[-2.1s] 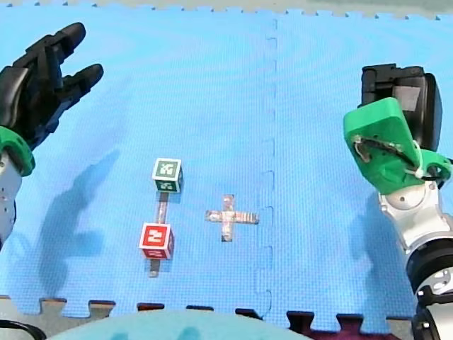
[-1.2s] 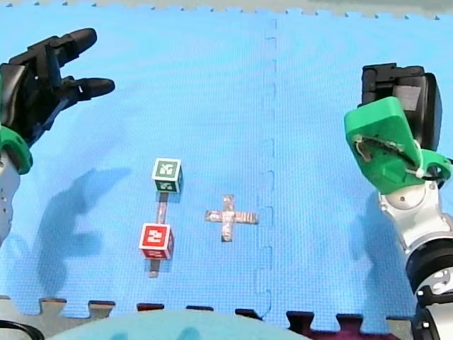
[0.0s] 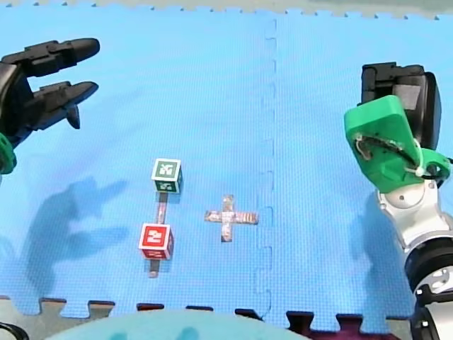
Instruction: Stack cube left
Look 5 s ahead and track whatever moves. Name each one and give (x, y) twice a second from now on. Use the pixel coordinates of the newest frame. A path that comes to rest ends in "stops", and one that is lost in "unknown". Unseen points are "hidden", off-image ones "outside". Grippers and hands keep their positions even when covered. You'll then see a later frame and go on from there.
robot's left hand: (80, 104) (66, 108) (62, 141) (65, 172) (77, 196) (89, 216) (96, 226) (105, 241) (108, 250) (105, 256) (105, 256)
robot's right hand: (343, 93) (343, 93) (342, 93) (342, 91) (343, 91) (344, 90) (344, 86) (345, 83) (347, 82) (349, 77) (349, 76)

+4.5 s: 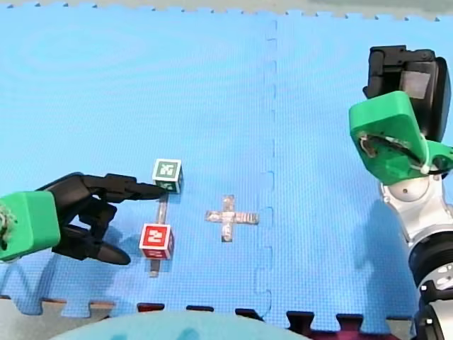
red cube: (157, 242) (157, 242) (158, 241) (159, 237) (159, 230) (160, 225) (162, 221) (162, 220) (163, 217) stops
robot's left hand: (105, 256) (105, 256) (116, 259) (125, 259) (120, 256) (119, 260) (126, 253) (131, 247) (120, 239) (117, 240) (119, 235)

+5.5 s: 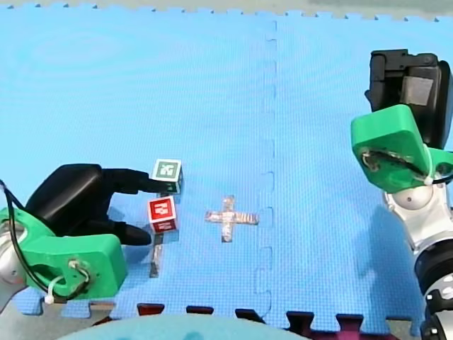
red cube: (163, 215) (162, 215) (164, 217) (167, 219) (169, 220) (169, 220) (169, 220) (169, 220) (172, 219) (178, 221) (189, 214)
green cube: (168, 176) (168, 176) (168, 176) (170, 176) (170, 176) (170, 172) (173, 164) stops
robot's left hand: (122, 229) (117, 227) (116, 230) (130, 233) (132, 241) (137, 247) (147, 240) (148, 241) (146, 239) (148, 235) (158, 226)
robot's right hand: (350, 81) (354, 75) (353, 74) (353, 75) (352, 77) (353, 77) (354, 76) (354, 75) stops

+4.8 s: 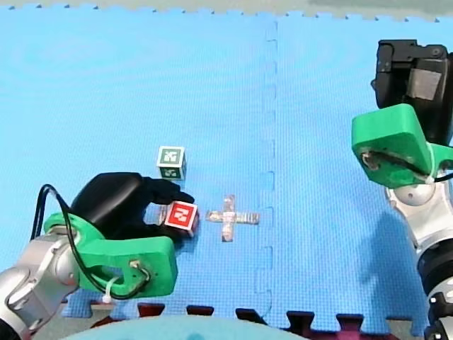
red cube: (181, 220) (200, 207) (207, 202) (215, 200) (219, 199) (222, 198) (230, 196) (240, 212) (240, 219) (240, 215) (250, 211)
robot's left hand: (150, 234) (167, 221) (171, 215) (183, 205) (184, 212) (190, 211) (199, 210) (207, 220) (202, 229) (202, 226) (204, 215)
robot's right hand: (357, 70) (352, 73) (352, 79) (347, 81) (341, 81) (341, 80) (340, 80) (338, 73) (339, 68) (342, 71) (343, 75)

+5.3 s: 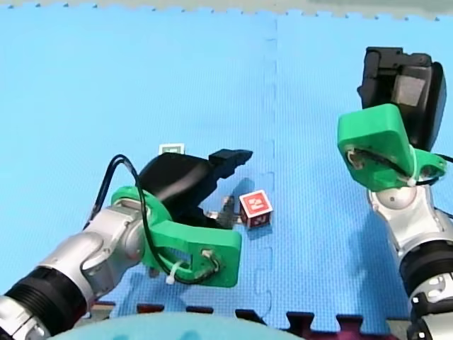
red cube: (256, 209) (256, 209) (256, 209) (256, 209) (256, 209) (254, 209) (254, 209) (242, 213) (227, 217) (214, 222) (203, 225)
robot's left hand: (203, 224) (199, 233) (195, 228) (207, 224) (217, 231) (221, 225) (221, 225) (212, 225) (171, 226) (159, 228) (169, 229)

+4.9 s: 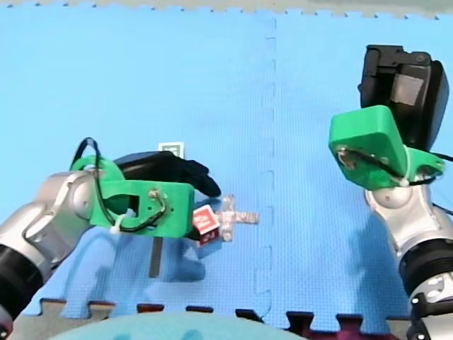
robot's left hand: (167, 231) (175, 230) (176, 223) (188, 208) (177, 216) (148, 200) (124, 190) (112, 177) (122, 165) (135, 145) (138, 139)
robot's right hand: (344, 75) (343, 75) (341, 77) (343, 78) (345, 88) (347, 93) (348, 97) (346, 97) (355, 94) (358, 96) (358, 96)

